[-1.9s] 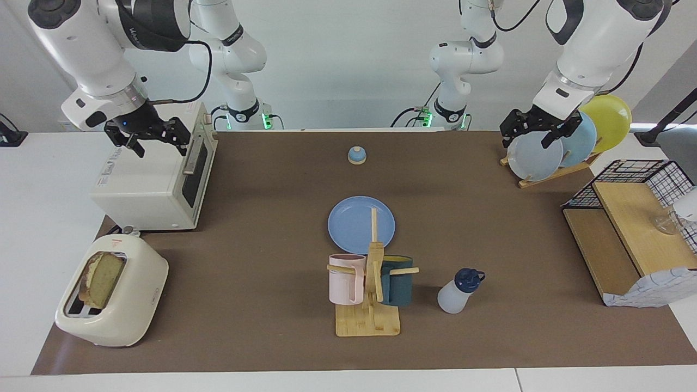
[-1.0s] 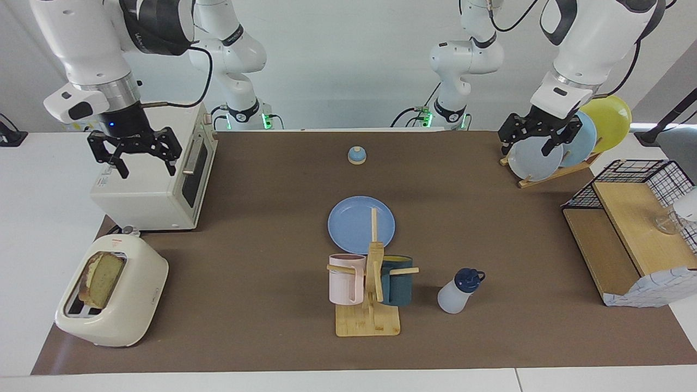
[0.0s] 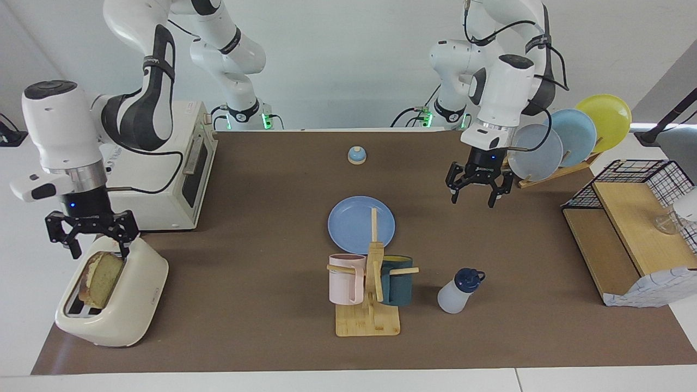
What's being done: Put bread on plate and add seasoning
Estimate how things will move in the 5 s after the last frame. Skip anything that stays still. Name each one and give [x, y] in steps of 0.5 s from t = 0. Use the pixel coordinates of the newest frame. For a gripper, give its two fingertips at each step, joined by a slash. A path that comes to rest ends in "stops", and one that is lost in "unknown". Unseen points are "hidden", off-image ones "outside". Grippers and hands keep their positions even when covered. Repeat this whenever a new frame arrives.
slice of bread: [102, 282] [103, 281] [104, 268] [178, 218] [266, 201] [324, 201] [360, 204] [366, 209] [364, 216] [362, 217] [359, 219]
robot's left gripper: [457, 202]/[491, 205] [444, 231]/[476, 235] [434, 250]/[465, 253] [441, 265]/[473, 268] [434, 275]/[465, 276] [442, 287]/[473, 285] [443, 295]/[475, 292] [443, 296]/[475, 293] [441, 297]/[471, 294] [449, 299]/[467, 298] [457, 301]/[474, 299]
robot's right gripper: [79, 257]/[125, 255] [91, 268]/[109, 267] [85, 261]/[89, 260] [173, 198]/[177, 197] [261, 189]/[264, 188] [320, 191]/[323, 191] [356, 193]/[359, 193] [365, 199]/[367, 198] [360, 206]/[362, 205] [353, 206]/[356, 205] [336, 206]/[358, 201]

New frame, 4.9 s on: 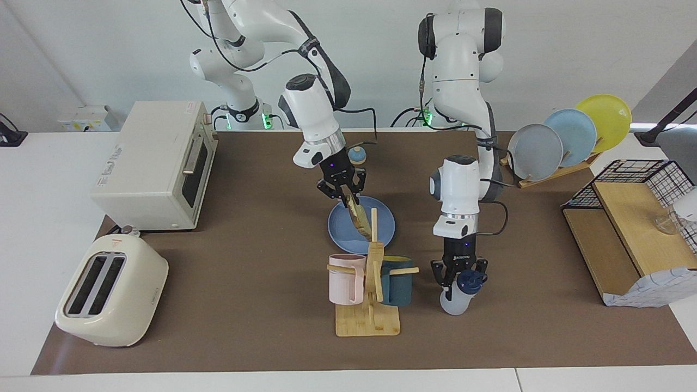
seasoning squeeze bottle with blue cap: [461, 293] [472, 294] [479, 277] [473, 231] [457, 186] [427, 158] [413, 142] stops
robot's left gripper: [455, 300]/[472, 298] [469, 302]/[485, 301] [479, 284]/[497, 285] [466, 231]/[483, 238] [442, 174]/[454, 186] [414, 150]/[422, 161] [413, 142]/[420, 153] stops
robot's right gripper: [339, 207]/[358, 202] [325, 193]/[356, 186] [309, 166]/[344, 158] [320, 143]/[353, 136] [349, 130]/[378, 130] [352, 128]/[380, 128] [371, 122]/[393, 121] [380, 121]/[399, 120] [386, 122]/[397, 121] [377, 117]/[394, 116] [383, 118]/[391, 117]

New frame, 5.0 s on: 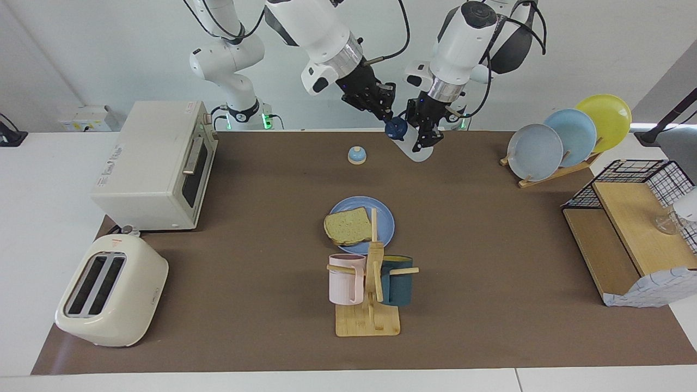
seasoning squeeze bottle with blue cap: [411, 140] [411, 141] [411, 143] [411, 143] [414, 145] [421, 158] [424, 177] [420, 186] [420, 189] [420, 189] [407, 185]
robot's left gripper: [409, 140]/[416, 151] [409, 140]/[416, 151] [408, 140]/[416, 151] [407, 140]/[415, 151] [411, 142]/[419, 153] [427, 153]/[434, 163] [430, 177]/[435, 186] [429, 182]/[431, 191] [427, 187]/[427, 195] [434, 180]/[433, 187] [419, 186]/[416, 193]
robot's right gripper: [383, 118]/[391, 117] [384, 120]/[388, 120] [378, 127]/[379, 127] [372, 134]/[373, 134] [324, 144]/[350, 141] [199, 147]/[236, 147] [182, 151]/[220, 152] [183, 148]/[221, 149] [173, 155]/[211, 157] [151, 157]/[189, 159] [155, 154]/[194, 155]

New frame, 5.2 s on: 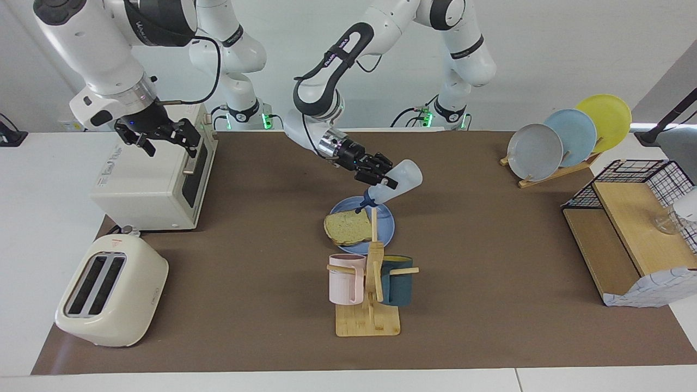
seasoning squeeze bottle with blue cap: [395, 182] [414, 200] [409, 203] [408, 208] [401, 203] [404, 197] [432, 200] [452, 209] [463, 232] [460, 241] [461, 251]
robot's left gripper: [403, 181]/[398, 188] [422, 198]/[418, 206] [407, 198]/[401, 205] [422, 209]/[417, 217] [399, 199]/[393, 206] [413, 192]/[410, 199] [441, 198]/[445, 205] [466, 211]/[480, 218] [458, 237]/[475, 240] [451, 244]/[468, 247] [453, 259]/[469, 262]

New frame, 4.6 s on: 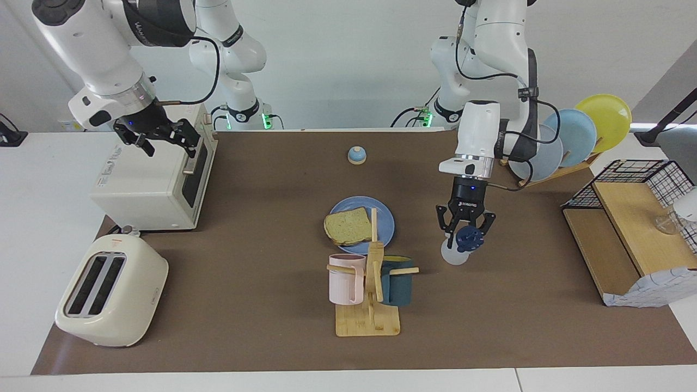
seasoning squeeze bottle with blue cap: [461, 244] [462, 254] [465, 281] [465, 295] [464, 295] [465, 295] [468, 293] stops
robot's left gripper: [452, 249]/[469, 251] [453, 261]/[469, 264] [457, 289]/[474, 291] [458, 298]/[474, 300] [456, 297]/[473, 300] [458, 297]/[472, 299] [461, 297]/[475, 299] [453, 289]/[481, 293] [454, 288]/[484, 291] [454, 269]/[487, 273] [424, 242]/[455, 248]

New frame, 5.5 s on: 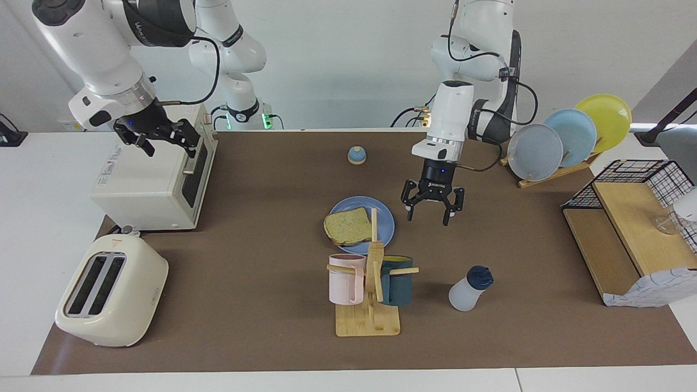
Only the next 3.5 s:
robot's left gripper: [412, 220]/[445, 224] [427, 200]/[462, 198] [461, 173]/[500, 174] [508, 151]/[547, 155] [515, 142]/[554, 147] [521, 142]/[560, 145] [530, 136]/[569, 139] [524, 148]/[561, 150]

